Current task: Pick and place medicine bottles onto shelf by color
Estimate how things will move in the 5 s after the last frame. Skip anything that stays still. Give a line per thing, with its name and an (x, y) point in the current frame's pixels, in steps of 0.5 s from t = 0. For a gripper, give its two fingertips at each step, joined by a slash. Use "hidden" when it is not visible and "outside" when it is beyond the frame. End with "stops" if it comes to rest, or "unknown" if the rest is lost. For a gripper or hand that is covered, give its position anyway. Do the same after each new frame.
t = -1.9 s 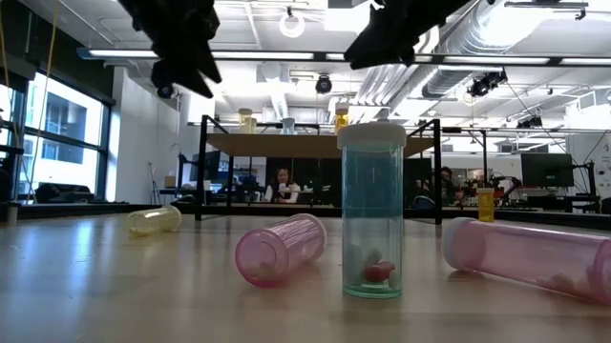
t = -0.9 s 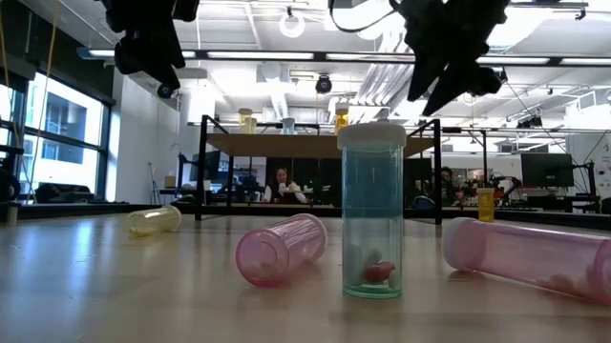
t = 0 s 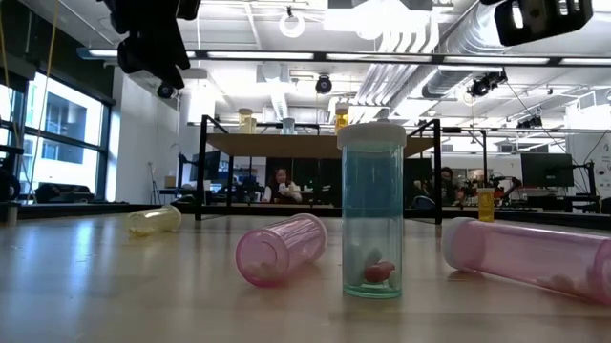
pink medicine bottle: (531, 259) (531, 259) (531, 259) (531, 259) (531, 259) (531, 259) (533, 259) (455, 208) (334, 89) (287, 5) hidden
robot's left gripper: (181, 88)/(186, 71) (185, 88)/(190, 72) (185, 88)/(190, 72) (184, 88)/(190, 72) (184, 88)/(189, 72) (184, 88)/(189, 72) (184, 88)/(188, 72) (177, 85)/(179, 65) (198, 56)/(193, 26) (240, 12)/outside outside
robot's right gripper: outside outside (529, 12)/(544, 62) (511, 133)/(533, 167) (508, 202)/(539, 231) (525, 237)/(557, 260) (548, 286)/(588, 307) (497, 262)/(511, 270) (323, 88)/(333, 103) outside/(289, 1) outside

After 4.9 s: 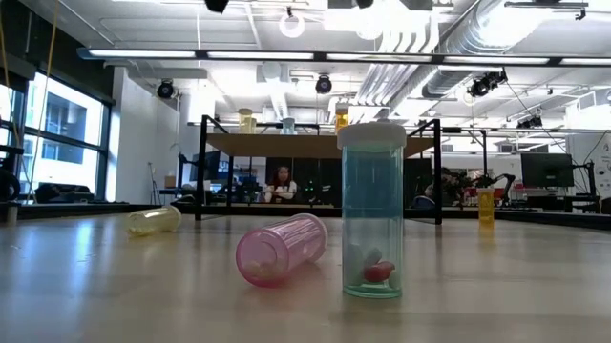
pink medicine bottle: hidden hidden hidden hidden hidden hidden hidden (279, 7) (284, 23) (291, 46) (292, 47)
robot's left gripper: outside outside outside outside outside outside outside outside (291, 24)/(294, 18) (297, 47)/(301, 43) (297, 47)/(301, 43)
robot's right gripper: outside outside outside outside outside outside outside outside/(315, 16) outside outside/(320, 4) (298, 14)/(300, 32)

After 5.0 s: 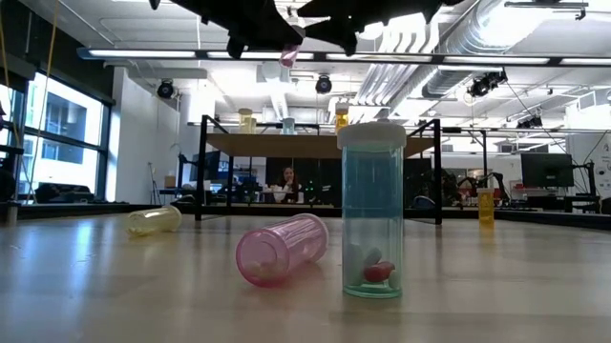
pink medicine bottle: (292, 47) (292, 48) (294, 48) (296, 49) (313, 49) (355, 62) (386, 99) (390, 117) (387, 123) stops
robot's left gripper: (297, 47)/(301, 43) (297, 47)/(301, 43) (297, 47)/(301, 43) (296, 48)/(301, 42) (291, 48)/(300, 37) (286, 44)/(296, 36) stops
robot's right gripper: (298, 14)/(300, 32) (290, 27)/(293, 43) (291, 30)/(292, 40) (291, 31)/(292, 41) (309, 36)/(312, 44) (356, 31)/(361, 36) (378, 88)/(383, 92) (381, 107)/(387, 109) (381, 114)/(386, 117) stops

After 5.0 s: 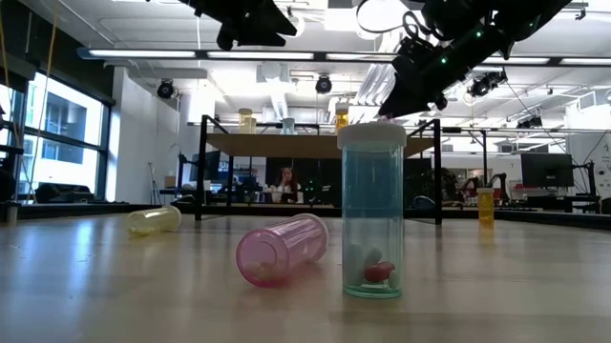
robot's left gripper: (285, 43)/(295, 34) (285, 43)/(295, 34) (285, 44)/(295, 35) (266, 73)/(275, 64) (213, 103)/(224, 93) (171, 113)/(184, 100) (158, 104)/(167, 89) (203, 77)/(209, 58) (233, 56)/(240, 37) (238, 69)/(250, 50) (237, 70)/(245, 51)
robot's right gripper: (379, 115)/(386, 118) (379, 113)/(387, 116) (381, 100)/(388, 104) (383, 63)/(389, 69) (384, 53)/(390, 58) (386, 56)/(394, 62) (387, 50)/(393, 62) outside outside outside/(378, 19) outside/(348, 7)

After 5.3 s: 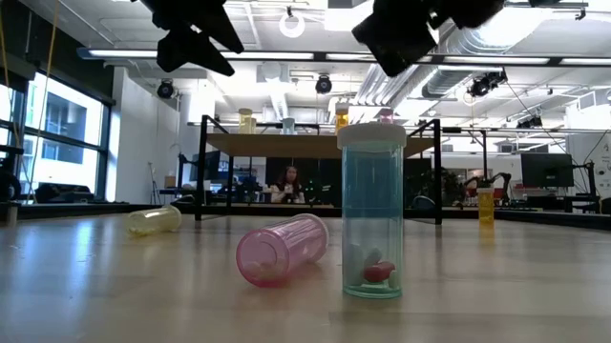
blue medicine bottle: (372, 210) (372, 210) (372, 210) (372, 210) (372, 210) (328, 155) (282, 98) (271, 84) (274, 83) (285, 83) (289, 97)
robot's left gripper: (232, 74)/(240, 54) (232, 73)/(240, 54) (231, 74)/(239, 55) (230, 75)/(238, 56) (230, 75)/(238, 56) (227, 56)/(234, 35) (218, 39)/(225, 21) (216, 46)/(223, 34) (210, 62)/(220, 54) (207, 67)/(218, 59) (207, 66)/(218, 59)
robot's right gripper: outside/(361, 36) (410, 38)/(350, 77) (403, 95)/(335, 119) (407, 152)/(336, 164) (385, 145)/(342, 155) (343, 100)/(316, 120) (273, 61)/(277, 73) (268, 66)/(276, 74) (270, 68)/(278, 73) (283, 64)/(290, 68) (282, 91)/(288, 93)

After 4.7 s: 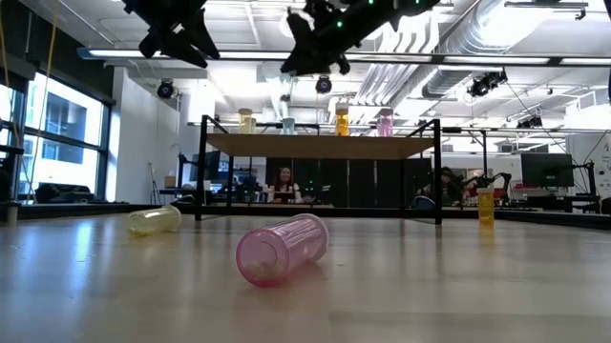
blue medicine bottle: (287, 84) (290, 106) (288, 113) (286, 121) stops
robot's right gripper: (283, 71)/(290, 74) (284, 95)/(290, 96) (283, 103)/(287, 106) (281, 110)/(285, 112) (281, 111)/(285, 112) (281, 111)/(286, 113) (280, 108)/(286, 110) (280, 97)/(286, 98) (283, 72)/(290, 76) (288, 70)/(297, 80) (332, 73)/(344, 82)

